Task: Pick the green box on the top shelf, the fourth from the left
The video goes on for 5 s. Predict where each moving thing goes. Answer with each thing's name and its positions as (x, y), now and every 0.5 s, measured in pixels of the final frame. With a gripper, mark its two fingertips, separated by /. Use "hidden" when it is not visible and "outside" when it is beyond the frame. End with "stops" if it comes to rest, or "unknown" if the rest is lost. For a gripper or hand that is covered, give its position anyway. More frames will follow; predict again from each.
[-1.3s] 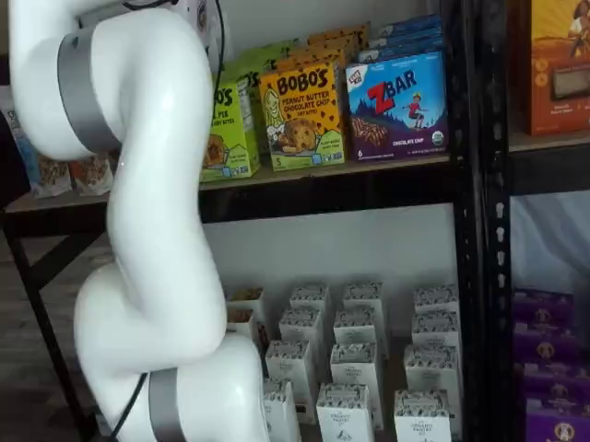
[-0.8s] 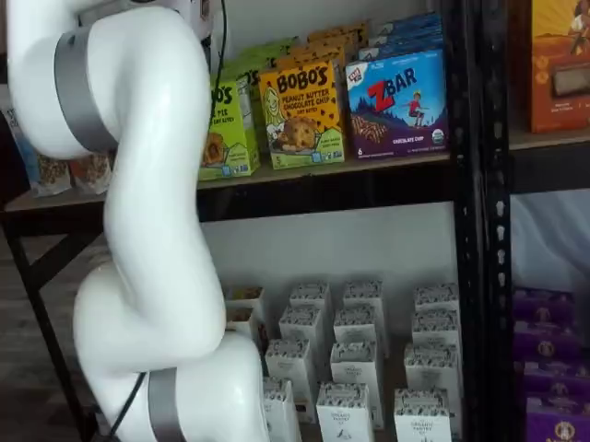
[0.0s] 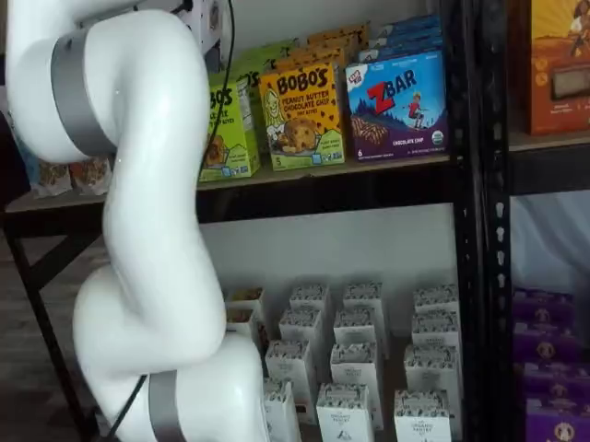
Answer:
robot gripper: (144, 90)/(218, 76) (156, 97)/(230, 83) (167, 104)/(237, 91) (170, 106)/(237, 94) (173, 108)/(236, 96) (175, 109)/(234, 98) (177, 109)/(234, 98) (177, 108)/(233, 97) (177, 106)/(233, 95) (175, 103)/(230, 92) (168, 99)/(224, 88)

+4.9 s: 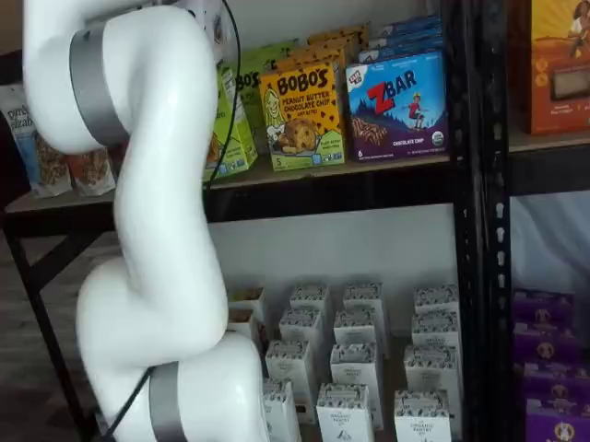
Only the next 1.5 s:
robot gripper: (170, 100)/(226, 89) (160, 96)/(218, 85) (157, 96)/(218, 84) (154, 96)/(217, 84)

